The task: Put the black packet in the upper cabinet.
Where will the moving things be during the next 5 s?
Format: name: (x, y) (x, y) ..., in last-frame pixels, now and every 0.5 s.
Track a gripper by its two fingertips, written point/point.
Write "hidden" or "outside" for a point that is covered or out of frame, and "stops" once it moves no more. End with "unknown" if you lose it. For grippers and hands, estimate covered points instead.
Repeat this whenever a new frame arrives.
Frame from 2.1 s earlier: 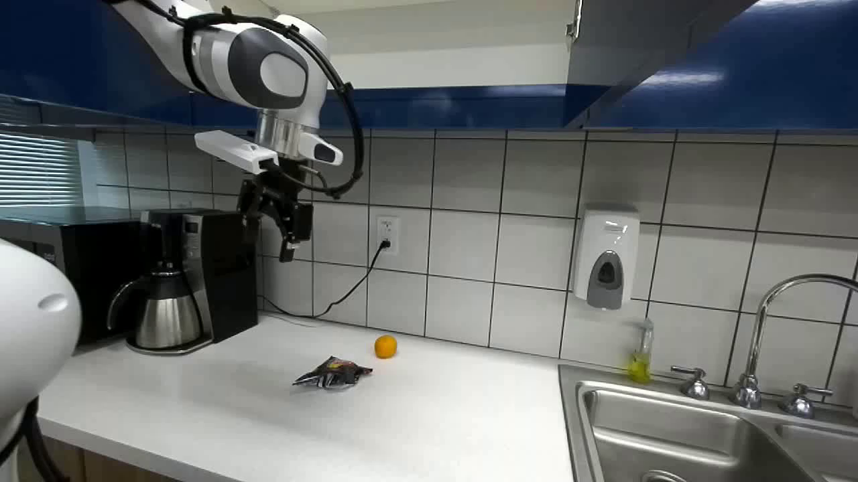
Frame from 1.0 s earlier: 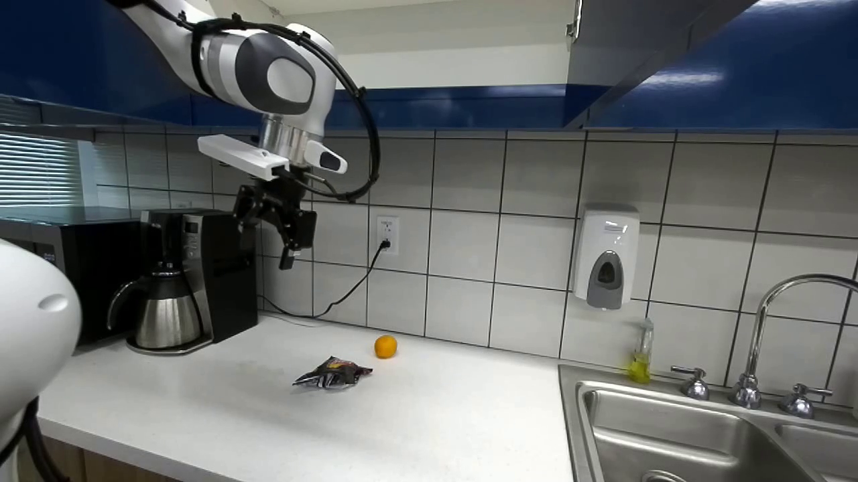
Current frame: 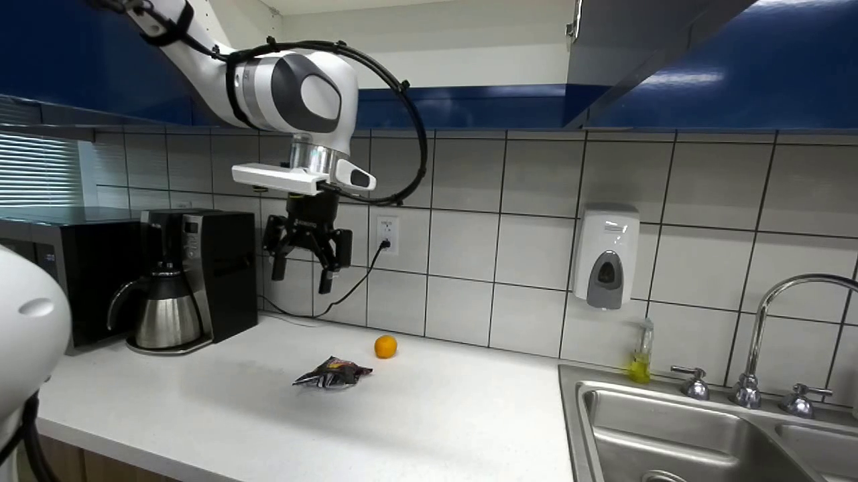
gripper: (324, 292)/(278, 281) (348, 308)/(305, 299) (351, 336)/(309, 327) (357, 356)/(317, 347) (358, 364)/(320, 356) (362, 364)/(325, 356) (362, 365)/(326, 357) (363, 368)/(328, 361) (362, 370)/(330, 364) (354, 371)/(341, 369) (349, 369)/(349, 369)

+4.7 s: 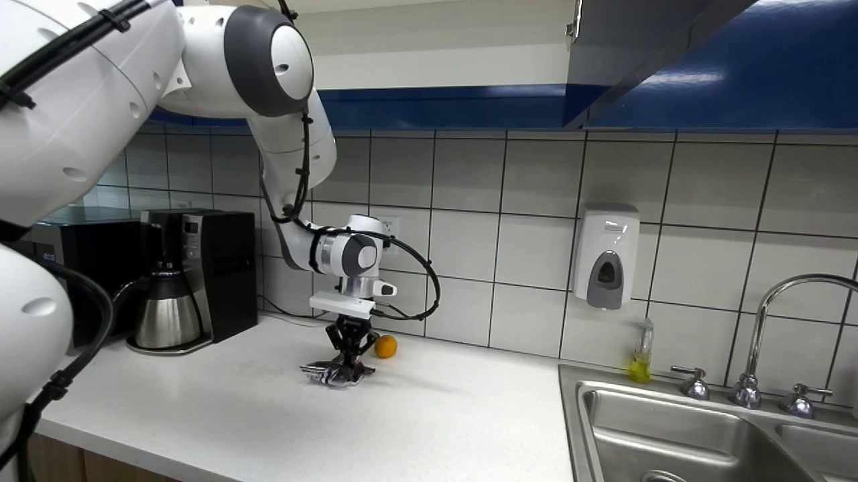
black foil snack packet: (339, 372) (339, 372) (342, 368) (345, 358) (347, 348) (342, 342) (326, 338) (300, 336) (270, 336) (247, 337) (238, 326)
gripper: (350, 370)/(347, 369) (349, 369)/(349, 369) (353, 364)/(352, 364) (357, 351)/(356, 351) (358, 342)/(358, 342) (354, 337)/(353, 337) (339, 333)/(339, 333) (314, 332)/(313, 331) (285, 329)/(285, 329) (262, 330)/(261, 330) (256, 320)/(254, 320)

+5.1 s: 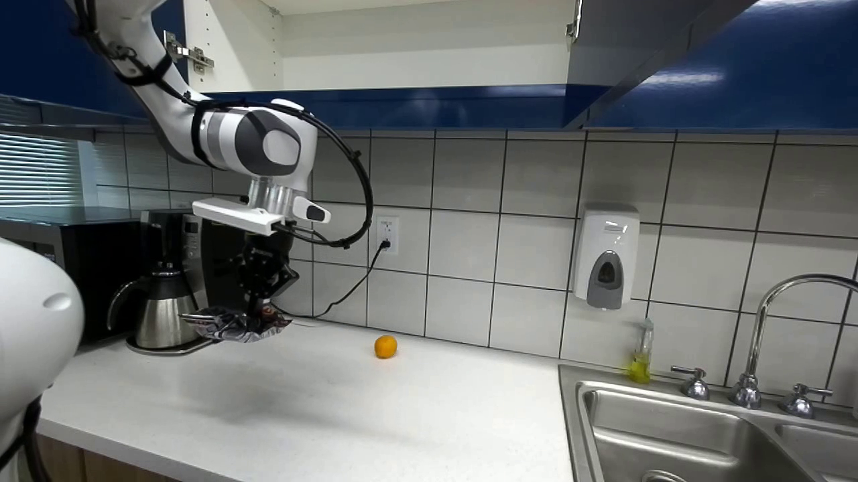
black foil snack packet: (237, 324) (234, 301) (227, 271) (219, 240) (212, 209) (209, 180) (216, 159) (222, 143) (230, 124) (237, 104) (243, 89)
gripper: (255, 318)/(254, 318) (252, 295)/(251, 295) (250, 265)/(249, 264) (245, 235)/(244, 234) (234, 205)/(233, 204) (229, 174)/(228, 174) (238, 153)/(237, 153) (241, 137)/(240, 137) (247, 115)/(246, 115) (255, 94)/(254, 94) (260, 77)/(259, 77)

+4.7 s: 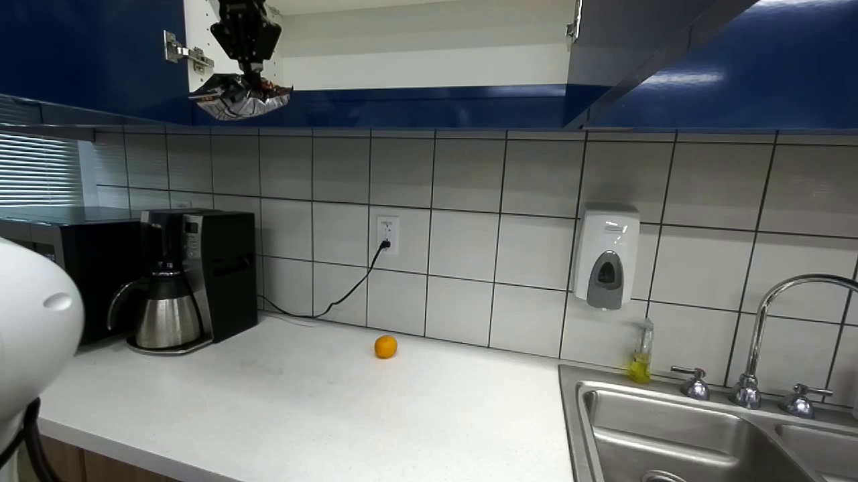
black foil snack packet: (240, 98) (244, 85) (249, 71) (258, 68) (269, 61) (286, 57) (305, 61) (321, 73) (329, 74) (337, 77) (343, 79)
gripper: (257, 89)/(256, 89) (262, 70)/(261, 70) (265, 60)/(265, 60) (274, 59)/(273, 59) (283, 50)/(282, 50) (299, 43)/(298, 43) (321, 51)/(320, 51) (333, 64)/(332, 64) (344, 65)/(343, 65) (357, 75)/(356, 75) (366, 78)/(355, 79)

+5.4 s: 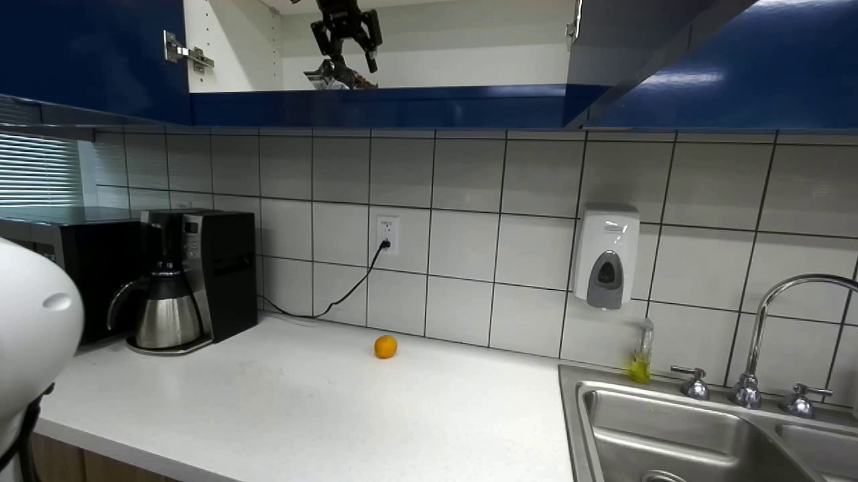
gripper: (373, 71)/(346, 76) (376, 65)/(342, 71) (376, 60)/(341, 67) (373, 52)/(338, 60) (368, 45)/(333, 53) (356, 38)/(321, 46) (341, 36)/(304, 45) (316, 44)/(278, 53) (299, 79)/(259, 85) (282, 139)/(242, 139) (264, 196)/(224, 190)

